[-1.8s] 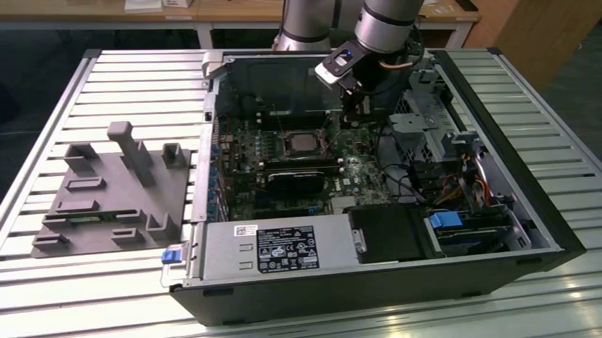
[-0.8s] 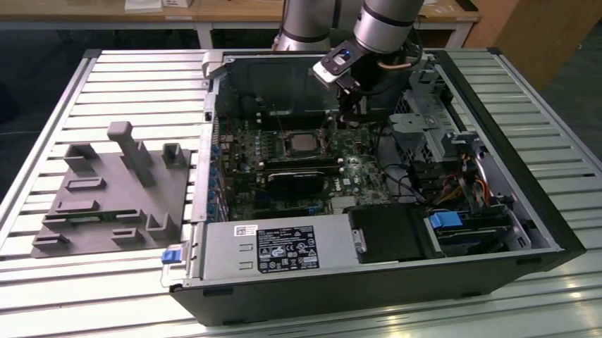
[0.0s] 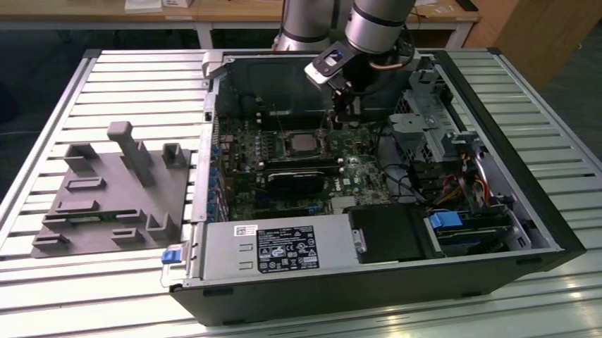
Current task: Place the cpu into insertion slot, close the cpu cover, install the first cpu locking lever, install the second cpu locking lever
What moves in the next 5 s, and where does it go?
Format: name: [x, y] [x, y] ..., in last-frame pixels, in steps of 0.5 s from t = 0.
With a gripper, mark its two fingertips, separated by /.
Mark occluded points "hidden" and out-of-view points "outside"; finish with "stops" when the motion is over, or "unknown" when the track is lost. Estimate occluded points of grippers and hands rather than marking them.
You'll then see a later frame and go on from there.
metal cpu cover: [325, 131] [322, 131] [318, 133] [306, 141] stops
gripper: [334, 132]/[334, 132] [332, 132]/[332, 132] [329, 133]/[329, 133] [328, 133]/[328, 133] [330, 133]/[330, 133] [327, 134]/[327, 134] [320, 135]/[320, 135] [313, 135]/[313, 135] [308, 136]/[308, 136] stops

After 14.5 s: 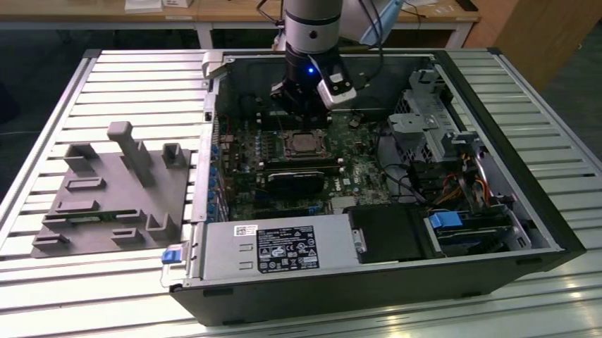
gripper: [306, 133]/[306, 133] [307, 133]/[307, 133] [307, 131]/[307, 131] [307, 131]/[307, 131] [307, 131]/[307, 131] [307, 131]/[307, 131] [303, 131]/[303, 131] [297, 131]/[297, 131] [290, 132]/[290, 132] [281, 132]/[281, 132] [276, 132]/[276, 132]

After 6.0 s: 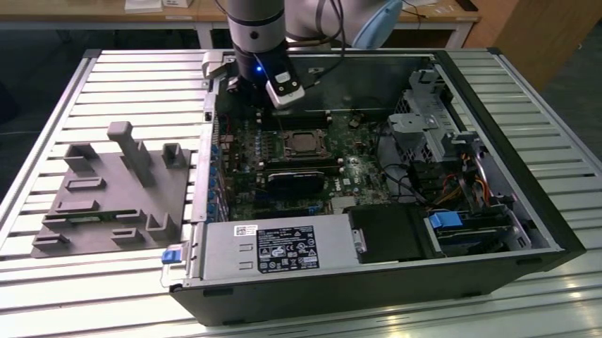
metal cpu locking lever: [279, 123] [280, 123] [280, 122] [282, 122] [287, 120] [295, 123] stops
gripper: [271, 123]/[271, 123] [270, 119]/[269, 119] [270, 117]/[270, 117] [275, 117]/[275, 117] [284, 117]/[284, 117] [292, 116]/[292, 116] [293, 116]/[292, 116] [293, 117]/[293, 117] [298, 117]/[298, 117] [303, 116]/[303, 116] [306, 116]/[306, 116]

